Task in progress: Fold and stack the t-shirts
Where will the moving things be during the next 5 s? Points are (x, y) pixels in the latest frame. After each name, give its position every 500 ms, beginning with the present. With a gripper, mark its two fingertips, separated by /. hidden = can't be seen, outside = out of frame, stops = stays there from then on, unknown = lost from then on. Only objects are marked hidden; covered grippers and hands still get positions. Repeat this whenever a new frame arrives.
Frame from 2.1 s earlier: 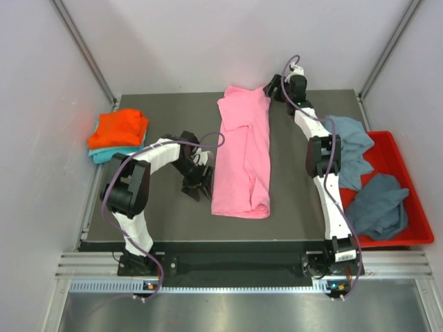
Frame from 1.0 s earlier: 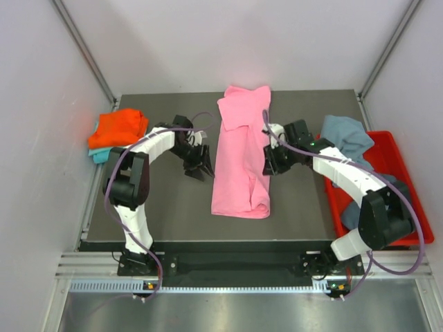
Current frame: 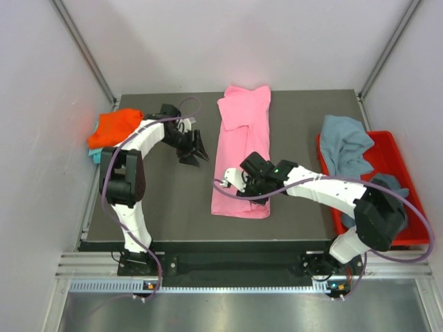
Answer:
robot's left gripper: (200, 165)/(209, 160) (199, 164)/(208, 159) (198, 163)/(207, 158) (198, 163)/(207, 158) (198, 164)/(207, 158) (198, 164)/(207, 158) (196, 169)/(207, 163) (199, 183)/(209, 176) (206, 188)/(217, 181) (206, 189)/(216, 183) (205, 199)/(215, 192)
robot's right gripper: (254, 202)/(255, 196) (253, 208)/(253, 202) (255, 208)/(256, 204) (256, 202)/(256, 202) (253, 200)/(253, 199) (250, 204)/(250, 204) (250, 195)/(254, 184) (269, 201)/(275, 206) (267, 204)/(272, 210) (263, 203)/(268, 208) (264, 207)/(265, 207)

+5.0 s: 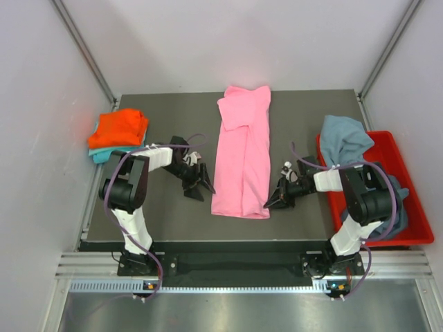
pink t-shirt: (243, 153) (243, 154) (244, 154) (244, 153) (245, 144) (245, 138) (245, 133) (244, 128) stops
robot's left gripper: (205, 199)/(215, 192) (211, 208)/(218, 203) (219, 207)/(219, 207) (217, 204)/(217, 204) (219, 184)/(219, 184) (221, 166)/(221, 166) (222, 148)/(222, 148) (222, 134)/(222, 134) (208, 132)/(220, 129) (206, 162)/(216, 154) (213, 166)/(222, 156)
robot's right gripper: (264, 207)/(265, 207) (266, 209)/(266, 209) (267, 209)/(267, 209) (270, 206)/(270, 206) (272, 190)/(272, 190) (271, 163)/(271, 164) (268, 144)/(269, 144) (267, 136)/(267, 136) (267, 129)/(275, 132) (269, 162)/(276, 167) (266, 164)/(274, 169)

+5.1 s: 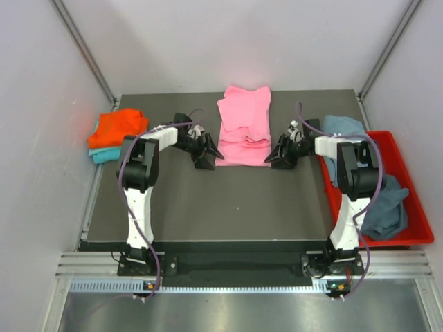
pink t-shirt: (244, 127) (244, 127) (244, 127) (246, 127) (247, 133) (247, 142) (247, 139) (249, 143) stops
robot's left gripper: (215, 168)/(224, 158) (218, 168)/(225, 160) (221, 165)/(221, 165) (220, 158)/(220, 158) (217, 158)/(217, 158) (218, 169)/(218, 169) (217, 164)/(217, 164) (219, 153)/(219, 153) (222, 164)/(222, 164) (228, 173)/(228, 173) (225, 153)/(225, 153)
robot's right gripper: (265, 162)/(272, 167) (262, 159)/(268, 164) (265, 164)/(265, 164) (269, 154)/(269, 155) (274, 158)/(275, 158) (277, 166)/(278, 166) (276, 161)/(277, 162) (278, 145)/(278, 145) (278, 173)/(279, 173) (277, 176)/(277, 177) (272, 154)/(272, 154)

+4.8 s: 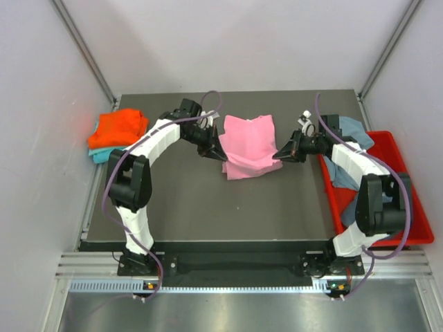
pink t-shirt: (249, 146) (248, 143) (246, 139) stops
robot's left gripper: (227, 160)/(227, 160) (221, 139)/(221, 139) (221, 129)/(221, 129) (222, 118)/(222, 118) (211, 116)/(226, 116) (228, 121)/(234, 120) (253, 135)/(257, 133) (258, 135)/(263, 134) (260, 130)/(265, 129) (261, 122)/(266, 122) (240, 93)/(248, 95)
robot's right gripper: (273, 158)/(274, 158) (269, 134)/(269, 134) (265, 124)/(265, 125) (266, 119)/(266, 120) (277, 113)/(284, 118) (285, 129)/(289, 135) (279, 135)/(282, 139) (263, 137)/(266, 141) (265, 145)/(268, 149) (265, 147)/(269, 151) (271, 144)/(276, 150)

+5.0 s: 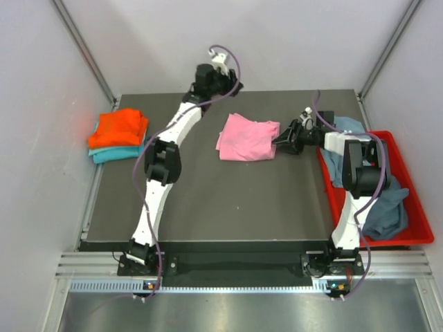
robot's left gripper: (234, 84)/(243, 86) (248, 109)/(254, 109) (256, 139)/(262, 139) (264, 150)/(270, 148) (266, 155)/(272, 153) (265, 163)/(270, 161) (268, 136)/(273, 135) (270, 153)/(273, 148) (273, 144)/(276, 140) (274, 158)/(277, 152) (275, 160)/(279, 154)
robot's right gripper: (273, 142)/(277, 149) (278, 123)/(282, 128) (275, 123)/(278, 129) (270, 122)/(273, 128) (260, 129)/(263, 135) (260, 124)/(263, 130) stops

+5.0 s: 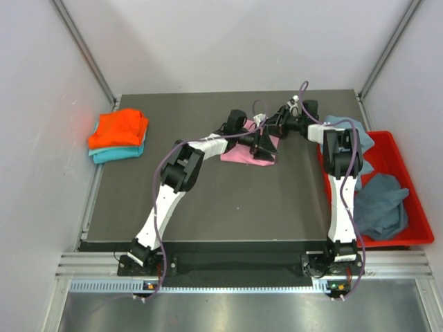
pink t-shirt: (249, 142) (248, 141) (248, 141) (248, 141) (250, 141) (235, 137) (204, 129) (174, 121) (144, 114) (129, 116) (123, 121)
robot's left gripper: (274, 159)/(279, 154) (226, 120)/(233, 116) (217, 139)/(223, 132) (220, 140)/(226, 133) (242, 147)/(245, 143) (231, 143)/(231, 142) (189, 132)/(190, 132) (149, 117)/(150, 117) (132, 114)/(133, 114) (114, 112)/(115, 113) (100, 122)/(102, 122)
robot's right gripper: (261, 125)/(264, 131) (262, 118)/(265, 124) (246, 137)/(250, 143) (249, 144)/(253, 151) (256, 146)/(260, 153) (258, 132)/(264, 138) (269, 126)/(283, 127) (270, 133)/(285, 135) (271, 136)/(285, 137) (272, 140)/(286, 141) (279, 141)/(294, 143)

